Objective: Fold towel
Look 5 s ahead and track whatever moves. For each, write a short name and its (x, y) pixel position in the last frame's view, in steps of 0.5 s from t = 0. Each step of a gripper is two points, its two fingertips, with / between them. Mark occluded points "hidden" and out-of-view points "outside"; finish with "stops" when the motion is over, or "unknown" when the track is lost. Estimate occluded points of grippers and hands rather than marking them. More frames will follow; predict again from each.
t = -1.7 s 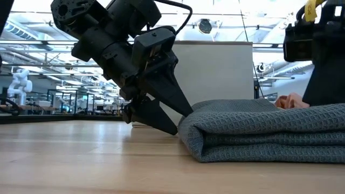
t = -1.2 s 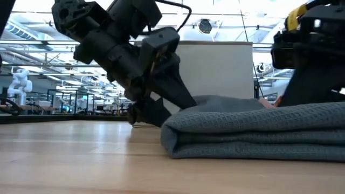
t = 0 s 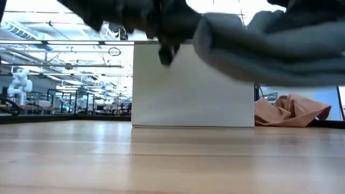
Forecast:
folded grey towel: (275, 50) (239, 32) (202, 15) (189, 43) hidden hidden hidden hidden hidden hidden hidden
left gripper: (208, 40)/(213, 26) (198, 32)/(202, 18) (188, 23)/(191, 11) (173, 56)/(177, 49) (172, 73)/(178, 66) (170, 69)/(178, 62) outside outside (198, 9)/(206, 1) (194, 31)/(203, 23) (192, 52)/(202, 45)
right gripper: (272, 43)/(267, 30) (243, 32)/(239, 20) (215, 20)/(211, 11) (201, 56)/(197, 48) (201, 73)/(197, 65) (213, 58)/(208, 49) (235, 56)/(233, 48) (266, 60)/(268, 56) (285, 82)/(289, 82) (279, 96)/(284, 96) (276, 105)/(285, 103)

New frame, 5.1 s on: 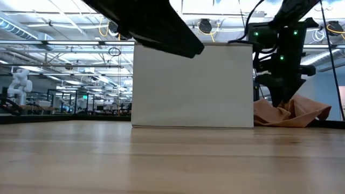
pink towel with white stripes: (290, 112) (290, 113) (291, 113) (293, 113) (296, 106) (304, 85) (305, 81) (305, 81) (301, 126) (300, 134) (300, 134)
left gripper: (192, 56)/(202, 50) (192, 51)/(201, 41) (192, 50)/(201, 40) (193, 51)/(202, 43) (197, 54)/(208, 48) (210, 36)/(223, 21) (221, 28)/(232, 13) (231, 24)/(239, 11) (238, 14)/(243, 3) (248, 16)/(254, 13) (243, 78)/(260, 67)
right gripper: (275, 107)/(286, 105) (279, 120)/(293, 116) (274, 119)/(282, 116) (275, 110)/(280, 107) (292, 76)/(298, 74) (316, 12)/(323, 12) outside outside outside outside outside

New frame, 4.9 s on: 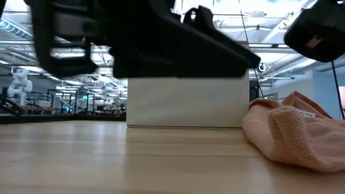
pink towel with white stripes: (300, 134) (300, 134) (300, 134) (297, 130) (291, 123) (282, 119) (267, 117) (257, 109) (255, 109) (251, 107) (254, 95)
left gripper: (244, 71)/(259, 63) (239, 107)/(264, 84) (289, 155)/(311, 114) (303, 160)/(318, 123) (284, 135)/(292, 116) (247, 114)/(250, 108) (185, 103)/(188, 98) (160, 83)/(163, 79) (144, 89)/(149, 85) (136, 86)/(141, 82) (133, 83)/(137, 79)

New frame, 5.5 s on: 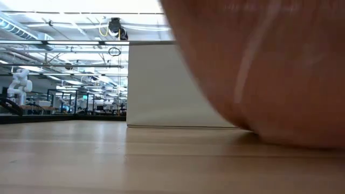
pink towel with white stripes: (267, 67) (272, 64) (259, 66) (239, 79) (224, 96) (226, 112) (229, 123) (229, 131) stops
left gripper: outside outside outside outside outside (174, 36)/(177, 33) (171, 54)/(174, 49) (165, 85)/(169, 76) (158, 88)/(165, 77) (123, 93)/(144, 85) (82, 127)/(117, 116)
right gripper: outside outside outside outside outside (295, 18)/(299, 19) (291, 38)/(297, 41) (285, 72)/(293, 78) (281, 53)/(289, 62) (287, 11)/(298, 19) outside

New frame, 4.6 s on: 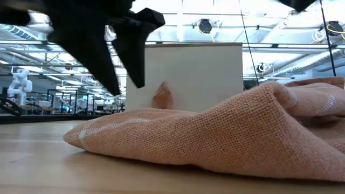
pink towel with white stripes: (229, 132) (229, 132) (231, 132) (233, 132) (241, 109) (247, 104) (251, 121) (253, 135) (255, 137) stops
left gripper: (116, 94)/(140, 86) (73, 135)/(111, 123) (65, 136)/(108, 123) (78, 154)/(110, 134) (88, 152)/(107, 136) (120, 126)/(130, 115) (163, 84)/(169, 77) (154, 88)/(158, 85) (125, 118)/(130, 116) (121, 128)/(126, 126) (122, 128)/(127, 126)

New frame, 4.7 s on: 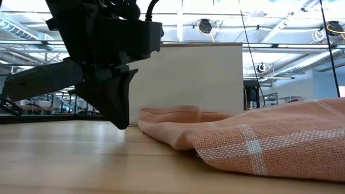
left gripper: (122, 128)/(127, 126) (122, 128)/(127, 126) (121, 128)/(127, 126) (121, 128)/(127, 126) (121, 128)/(127, 126) (122, 128)/(128, 126) (135, 127)/(140, 124) (158, 121)/(162, 118) (183, 113)/(187, 110) (197, 107)/(201, 104) (200, 105)/(204, 102)

